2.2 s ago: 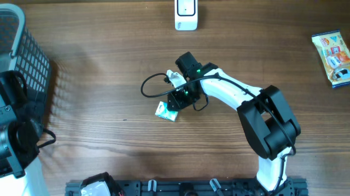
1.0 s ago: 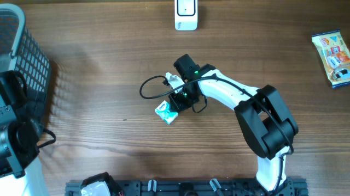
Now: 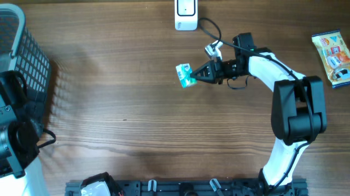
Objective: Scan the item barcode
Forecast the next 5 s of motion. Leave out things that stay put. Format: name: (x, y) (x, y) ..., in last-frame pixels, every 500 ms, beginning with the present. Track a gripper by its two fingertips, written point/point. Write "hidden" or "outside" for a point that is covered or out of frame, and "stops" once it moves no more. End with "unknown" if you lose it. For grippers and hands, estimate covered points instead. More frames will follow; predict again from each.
small teal tissue packet: (186, 75) (187, 70) (186, 64) (185, 57) hidden hidden hidden hidden hidden (334, 37) hidden
robot's right gripper: (191, 76)/(191, 76) (192, 71)/(192, 71) (192, 65)/(192, 65) (191, 58)/(191, 58) (200, 29)/(200, 29) outside outside outside (318, 25)/(318, 25) (332, 40)/(340, 40) (307, 45)/(331, 44)

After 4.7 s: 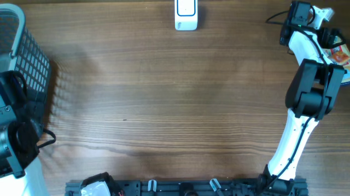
robot's right gripper: (325, 40)/(346, 41) (294, 33)/(320, 36) (303, 2)/(334, 19) (276, 61)/(302, 78) (263, 73)/(286, 91) (257, 70)/(280, 88) (237, 63)/(266, 65) (248, 82)/(281, 73) (233, 101)/(260, 89) (236, 107)/(264, 97) (242, 103)/(271, 95)

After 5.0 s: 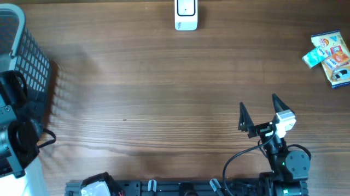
robot's left gripper: (16, 137)/(28, 99) (16, 137)/(28, 99) (16, 137)/(28, 99) (16, 137)/(28, 99) (16, 137)/(28, 99) (16, 137)/(28, 99) (16, 137)/(28, 99) (16, 137)/(28, 99) (25, 136)/(40, 99) (87, 99)/(117, 99) (100, 105)/(128, 111)
robot's right gripper: (242, 103)/(271, 95) (250, 101)/(279, 98) (253, 100)/(283, 99) stops

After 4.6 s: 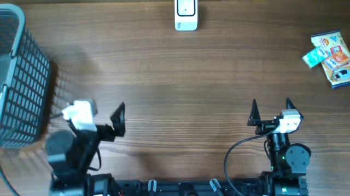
robot's left gripper: (92, 102)/(122, 104) (101, 106)/(129, 111) (98, 103)/(126, 107) (89, 105)/(117, 103) (87, 105)/(115, 103) (90, 104)/(119, 104) (87, 104)/(117, 104) stops

